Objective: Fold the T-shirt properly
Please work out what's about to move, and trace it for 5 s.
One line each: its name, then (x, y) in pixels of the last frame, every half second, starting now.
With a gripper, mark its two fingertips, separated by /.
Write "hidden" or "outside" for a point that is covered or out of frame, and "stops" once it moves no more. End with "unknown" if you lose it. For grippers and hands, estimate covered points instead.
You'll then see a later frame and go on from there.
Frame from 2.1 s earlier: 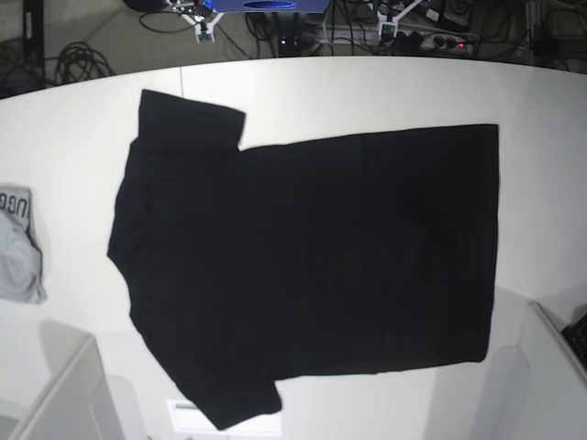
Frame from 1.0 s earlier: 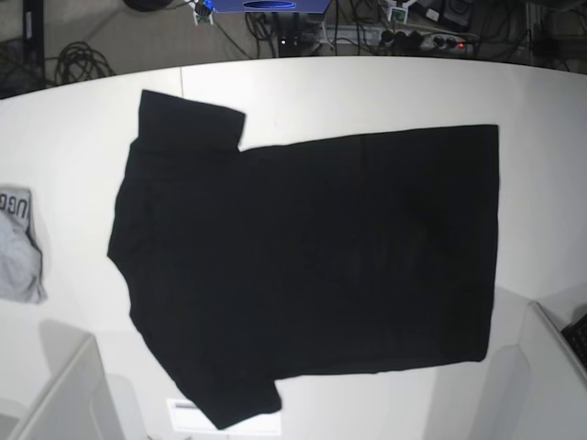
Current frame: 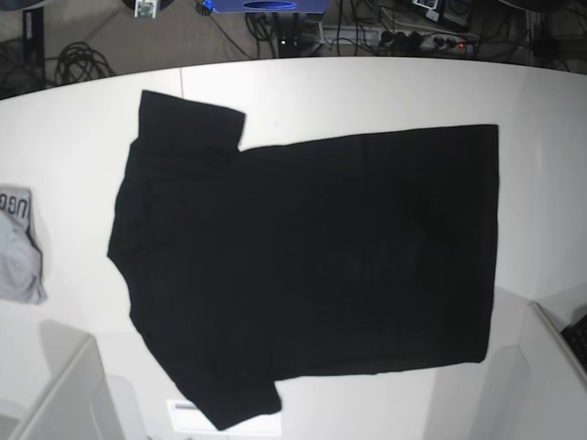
black T-shirt: (299, 255) (299, 255) (299, 255) (299, 255) (299, 255) (299, 255) (299, 255) (299, 252) (300, 240) (302, 219) (303, 223)
robot's left gripper: (414, 10)/(414, 10) (410, 43)/(410, 43) (503, 104)/(503, 104) (550, 114)/(517, 121) (538, 114)/(509, 121) (526, 119)/(498, 128) (506, 133)/(480, 142) (482, 143)/(481, 143) (495, 141)/(494, 141) (493, 106)/(493, 107) (491, 117)/(490, 117)
robot's right gripper: (160, 5)/(160, 5) (110, 58)/(109, 58) (125, 139)/(118, 138) (136, 168)/(115, 155) (148, 149)/(128, 136) (159, 135)/(158, 135) (158, 135)/(157, 134) (158, 136)/(157, 135) (154, 122)/(152, 122) (144, 97)/(143, 97) (143, 125)/(142, 124)

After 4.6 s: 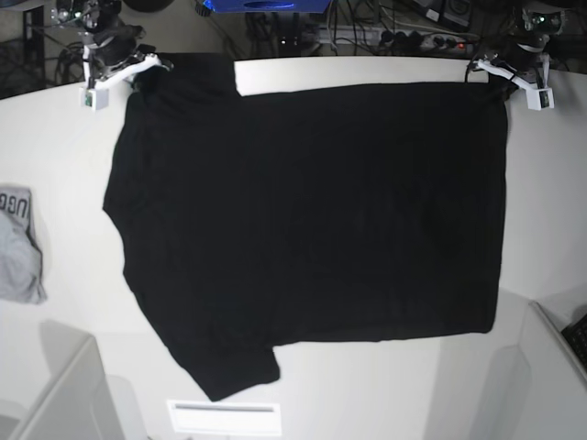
black T-shirt: (302, 216) (303, 224) (305, 232) (306, 239) (306, 245) (307, 252) (307, 255) stops
robot's left gripper: (493, 103)/(492, 103) (489, 121)/(488, 121) (492, 147)/(491, 147) (499, 166)/(499, 166) (503, 177)/(502, 177) (499, 186)/(498, 186) (502, 188)/(501, 188) (508, 197)/(507, 198) (513, 196)/(504, 199) (549, 192)/(520, 210) (527, 149)/(510, 170)
robot's right gripper: (145, 97)/(144, 96) (145, 126)/(143, 126) (150, 165)/(149, 165) (152, 189)/(150, 189) (154, 208)/(153, 207) (155, 225)/(154, 224) (172, 237)/(171, 237) (171, 244)/(170, 244) (175, 249)/(162, 243) (113, 226)/(102, 217) (125, 193)/(108, 171)

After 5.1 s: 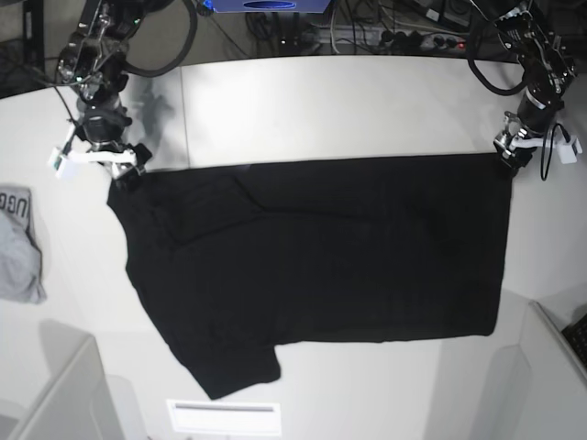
black T-shirt: (306, 257) (306, 257) (306, 257) (307, 245) (307, 226) (307, 209) (308, 195) (309, 180) stops
robot's left gripper: (521, 157)/(504, 177) (519, 169)/(501, 189) (517, 170)/(505, 183) (509, 165)/(508, 166) (519, 150)/(517, 151) (517, 122)/(515, 123) (515, 100)/(513, 100) (515, 95)/(514, 95) (524, 90)/(507, 99) (576, 98)/(543, 119) (575, 121)/(554, 134)
robot's right gripper: (123, 193)/(107, 171) (132, 198)/(118, 175) (130, 201)/(121, 184) (124, 188)/(123, 186) (120, 162)/(120, 161) (118, 135)/(117, 134) (118, 114)/(117, 113) (124, 104)/(123, 103) (127, 109)/(118, 96) (104, 113)/(94, 98) (87, 195)/(74, 181)

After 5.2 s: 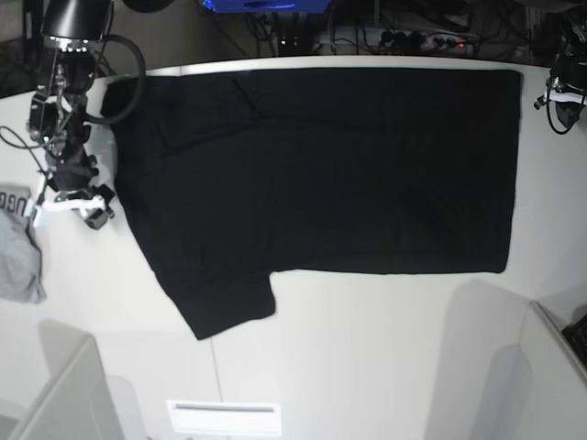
robot's left gripper: (565, 127)/(565, 127) (566, 124)/(566, 124) (566, 125)/(566, 125) (566, 126)/(566, 126) (566, 126)/(566, 126) outside/(564, 162) (560, 215)/(525, 226) (545, 247)/(512, 260) (517, 270)/(484, 281) (505, 272)/(496, 275) (506, 261)/(505, 261)
robot's right gripper: (94, 232)/(81, 217) (109, 294)/(97, 277) (165, 322)/(143, 308) (185, 306)/(160, 298) (177, 300)/(167, 297) (173, 299)/(172, 298) (172, 299)/(171, 298) (167, 298)/(166, 298) (167, 298)/(166, 298) (167, 298)/(167, 298) (165, 304)/(165, 304)

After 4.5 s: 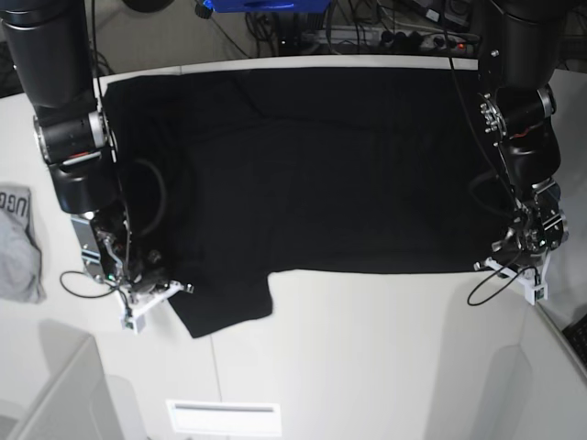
black T-shirt: (308, 179) (308, 178) (308, 178) (307, 175) (305, 170) (302, 162) (305, 154) (309, 143) (311, 137) (313, 134) (316, 131)
robot's left gripper: (505, 272)/(496, 275) (506, 261)/(505, 261) (514, 273)/(512, 273) (503, 262)/(502, 262) (512, 233)/(511, 233) (522, 209)/(520, 209) (539, 201)/(537, 201) (539, 182)/(538, 182) (537, 169)/(535, 169) (547, 162)/(545, 162) (543, 139)/(541, 139)
robot's right gripper: (167, 298)/(167, 298) (165, 304)/(165, 304) (175, 301)/(174, 301) (169, 300)/(168, 300) (152, 291)/(152, 291) (162, 277)/(161, 277) (141, 262)/(140, 262) (130, 241)/(129, 241) (138, 221)/(137, 221) (125, 210)/(125, 209) (125, 180)/(124, 180)

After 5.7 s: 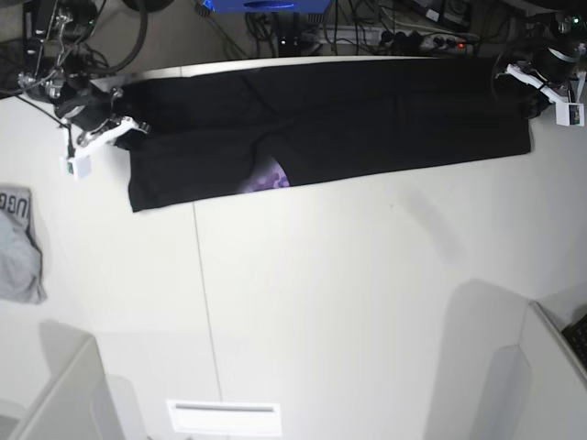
black T-shirt: (321, 126) (321, 126) (321, 126) (320, 143) (319, 171) (318, 188) (318, 188) (318, 188) (318, 188) (329, 187) (340, 185)
robot's left gripper: (524, 117)/(523, 117) (567, 117)/(526, 119) (531, 116)/(531, 117) (516, 130)/(516, 130) (519, 179)/(519, 179) (531, 214)/(531, 214) (567, 177)/(541, 186) (538, 164)/(502, 175) (527, 173)/(492, 180) (510, 178)/(507, 178) (538, 176)/(535, 177)
robot's right gripper: (134, 153)/(133, 153) (128, 154)/(115, 149) (143, 168)/(143, 168) (135, 168)/(135, 168) (140, 211)/(140, 211) (145, 239)/(145, 239) (154, 223)/(154, 223) (170, 215)/(170, 215) (171, 214)/(171, 214) (170, 207)/(170, 207) (173, 203)/(173, 203)

